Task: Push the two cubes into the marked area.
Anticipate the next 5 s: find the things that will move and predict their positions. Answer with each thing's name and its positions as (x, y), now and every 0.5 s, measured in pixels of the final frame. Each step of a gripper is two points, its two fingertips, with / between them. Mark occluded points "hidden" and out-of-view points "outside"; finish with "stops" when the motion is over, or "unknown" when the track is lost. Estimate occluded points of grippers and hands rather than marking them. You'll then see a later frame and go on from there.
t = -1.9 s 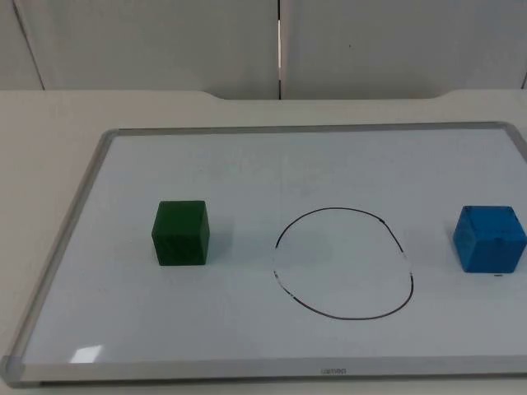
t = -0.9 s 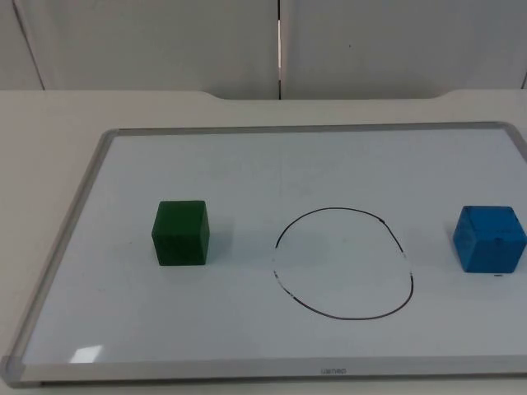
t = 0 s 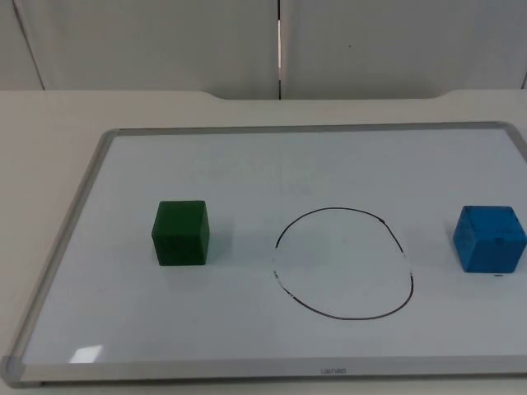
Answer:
robot's left gripper: outside outside outside outside outside outside (82, 145)/(82, 145) (128, 179)/(128, 179) (105, 206)/(105, 206) (135, 228)/(135, 228) (144, 244)/(144, 244)

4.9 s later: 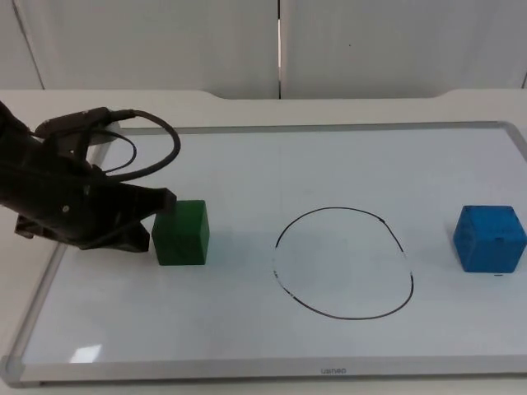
green cube: (181, 233) (181, 233) (188, 233) (202, 235) (213, 236) (222, 237) (235, 238) (251, 239) (256, 240) (265, 241) (282, 246)
robot's left gripper: (142, 242)/(142, 242) (144, 238)/(144, 238) (156, 233)/(156, 233) (179, 236)/(179, 236) (181, 236)/(181, 236) (185, 236)/(185, 236) (218, 253)/(218, 253) (223, 247)/(223, 247) (229, 248)/(229, 248) (234, 237)/(234, 237) (250, 253)/(250, 253)

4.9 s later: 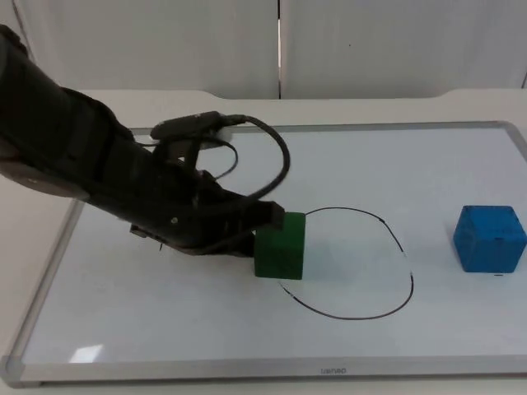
green cube: (280, 245) (291, 249) (303, 252) (315, 255) stops
robot's left gripper: (252, 250)/(252, 250) (257, 243)/(257, 243) (268, 242)/(268, 242) (285, 250)/(285, 250) (253, 200)/(253, 200) outside outside outside outside outside outside

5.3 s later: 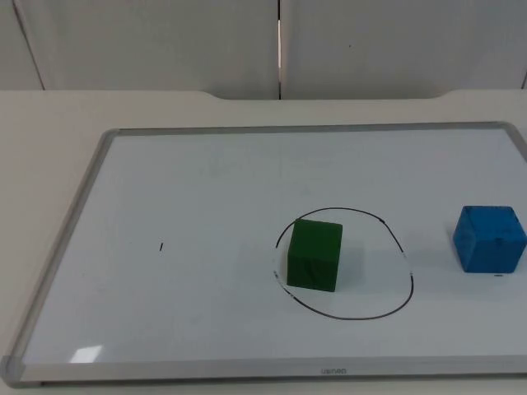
blue cube: (489, 239) (489, 239) (489, 239) (489, 239) (489, 239) (489, 239) (489, 239) (489, 239) (489, 239) (482, 239) (470, 241)
robot's right gripper: outside outside outside outside outside outside outside outside outside outside (511, 241)/(511, 241)

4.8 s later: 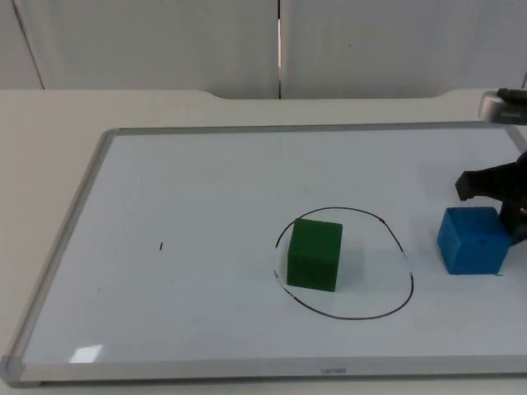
blue cube: (473, 240) (464, 243) (446, 246) (429, 248) (416, 249) (404, 249) (400, 250) (380, 252) (375, 253) stops
robot's right gripper: (518, 240)/(518, 240) (508, 242)/(509, 242) (494, 248)/(494, 248) (478, 245)/(478, 245) (477, 246)/(477, 246) (451, 240)/(451, 240) (449, 240)/(449, 240) (423, 236)/(423, 236) (434, 227)/(435, 227) (525, 2)/(525, 2) outside

